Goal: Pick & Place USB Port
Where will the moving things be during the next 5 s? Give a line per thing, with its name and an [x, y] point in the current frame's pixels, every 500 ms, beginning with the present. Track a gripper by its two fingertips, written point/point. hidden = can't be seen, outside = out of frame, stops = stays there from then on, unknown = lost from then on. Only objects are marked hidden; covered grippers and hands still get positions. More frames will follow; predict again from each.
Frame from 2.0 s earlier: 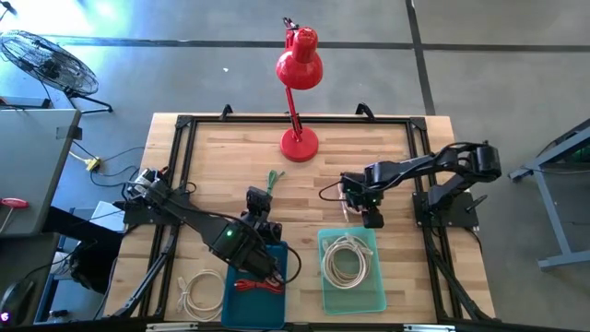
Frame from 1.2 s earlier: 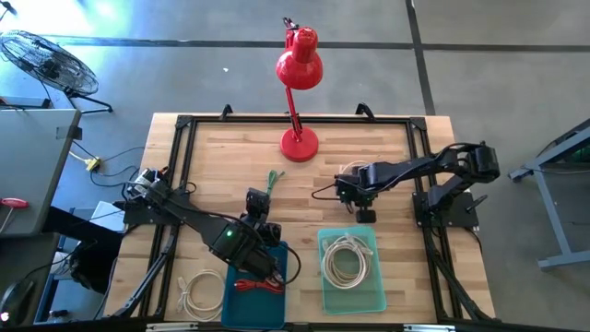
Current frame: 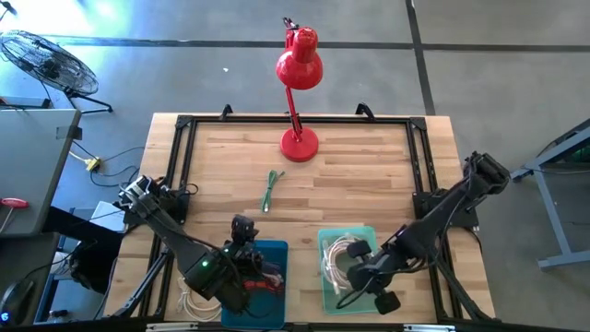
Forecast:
white coiled cable: [341, 260] [346, 256] [350, 253] stops
robot's left gripper: [258, 231]/[256, 242] [257, 231]/[255, 243] [254, 236]/[252, 248] [246, 244]/[244, 257] [256, 225]/[257, 237] [264, 167]/[264, 179] [268, 148]/[274, 156] [261, 166]/[269, 172] [264, 172]/[272, 178] [267, 175]/[274, 181] [268, 177]/[275, 182]
robot's right gripper: [357, 289]/[357, 288] [355, 280]/[355, 279] [350, 288]/[348, 279] [352, 306]/[346, 297] [341, 291]/[334, 280] [340, 274]/[336, 262] [340, 275]/[338, 262] [344, 281]/[342, 268] stops

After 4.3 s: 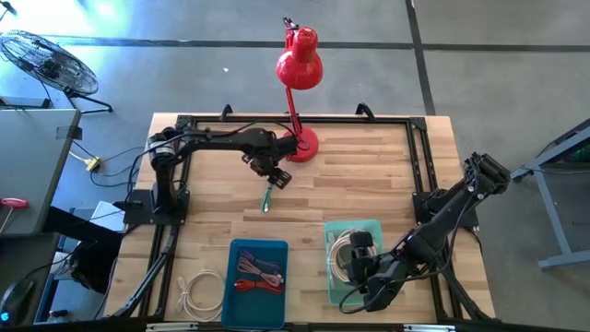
green bundled cable: [270, 190] [270, 190] [269, 190] [264, 186] [255, 182] hidden hidden hidden hidden hidden hidden
robot's left gripper: [266, 176]/[273, 181] [268, 175]/[275, 181] [267, 179]/[274, 185] [270, 180]/[271, 181] [266, 170]/[266, 170] [262, 233]/[262, 233] [243, 278]/[243, 278] [257, 282]/[257, 282] [270, 286]/[270, 286] [268, 288]/[268, 290] [268, 284]/[263, 294]

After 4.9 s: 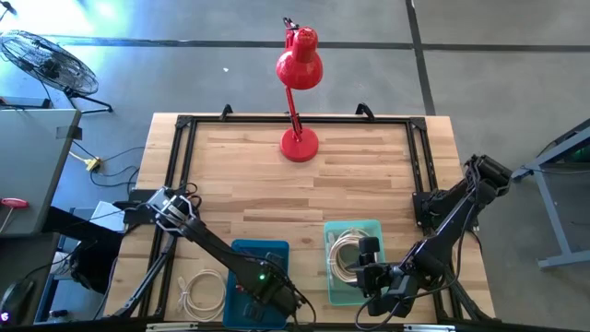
robot's left gripper: [269, 284]/[265, 293] [256, 272]/[252, 285] [236, 294]/[228, 305] [219, 303]/[220, 317] [215, 292]/[215, 301] [208, 269]/[207, 272] [192, 255]/[192, 257] [190, 256]/[190, 258] [197, 257]/[197, 258] [195, 257]/[196, 264] [205, 270]/[207, 286]

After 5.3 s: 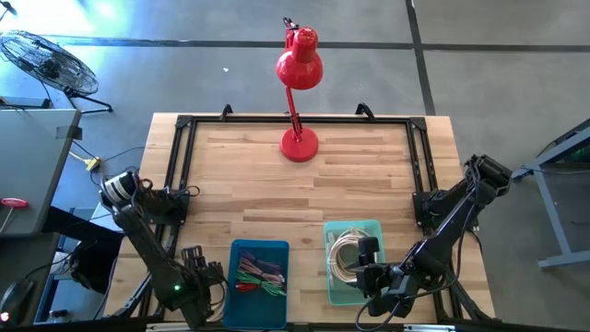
robot's left gripper: [204, 269]/[206, 285] [202, 269]/[204, 284] [200, 263]/[202, 278] [201, 257]/[202, 273] [196, 252]/[197, 268] [204, 269]/[204, 284] [205, 270]/[206, 285] [207, 268]/[208, 283] [207, 268]/[208, 283] [204, 266]/[206, 280] [197, 275]/[198, 277]

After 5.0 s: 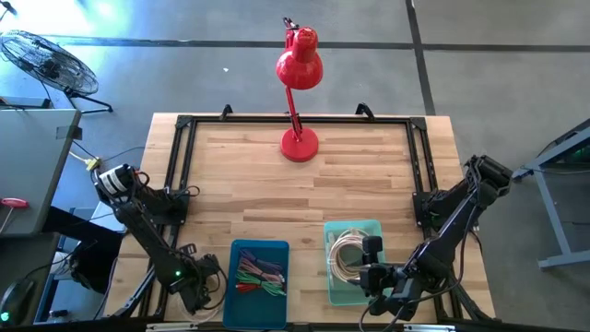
white coiled cable: [202, 296] [199, 291] [215, 279] [248, 267] [264, 264] [282, 268] [295, 267] [307, 264] [312, 262] [313, 260] [313, 255]
robot's left gripper: [197, 275]/[198, 277] [198, 267]/[198, 268] [211, 249]/[211, 250] [244, 246]/[244, 247] [264, 236]/[264, 237] [290, 249]/[290, 250] [302, 253]/[302, 254] [317, 250]/[317, 250] [322, 253]/[322, 254] [321, 251]/[321, 251] [316, 234]/[316, 236]
robot's right gripper: [348, 279]/[347, 266] [348, 279]/[347, 266] [348, 279]/[347, 266] [340, 280]/[339, 267] [321, 288]/[318, 274] [314, 296]/[308, 278] [313, 297]/[307, 275] [318, 306]/[309, 285] [308, 305]/[299, 285] [305, 299]/[302, 293] [306, 289]/[305, 289]

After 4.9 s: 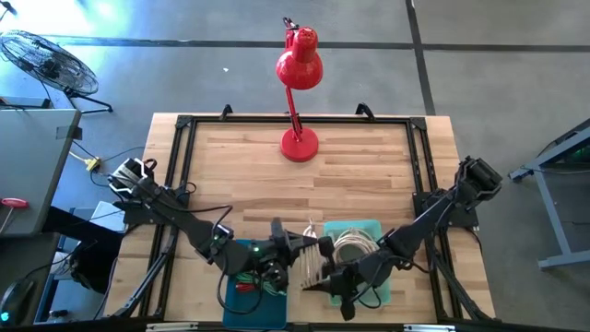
white coiled cable: [312, 257] [320, 247] [335, 248] [347, 249] [347, 251] stops
robot's left gripper: [319, 239]/[319, 241] [312, 231]/[311, 232] [303, 233]/[302, 235] [285, 241]/[284, 243] [282, 252]/[280, 255] [279, 257]/[277, 260] [279, 255]/[277, 258] [279, 256]/[277, 259] [279, 256]/[277, 259] [280, 233]/[279, 236] [263, 210]/[263, 210]
robot's right gripper: [305, 292]/[304, 292] [311, 277]/[311, 276] [320, 266]/[320, 265] [347, 267]/[347, 267] [355, 279]/[355, 279] [349, 281]/[349, 277] [349, 295]/[348, 285] [354, 281]/[353, 271] [356, 283]/[355, 272] [355, 278]/[352, 266] [350, 255]/[350, 255]

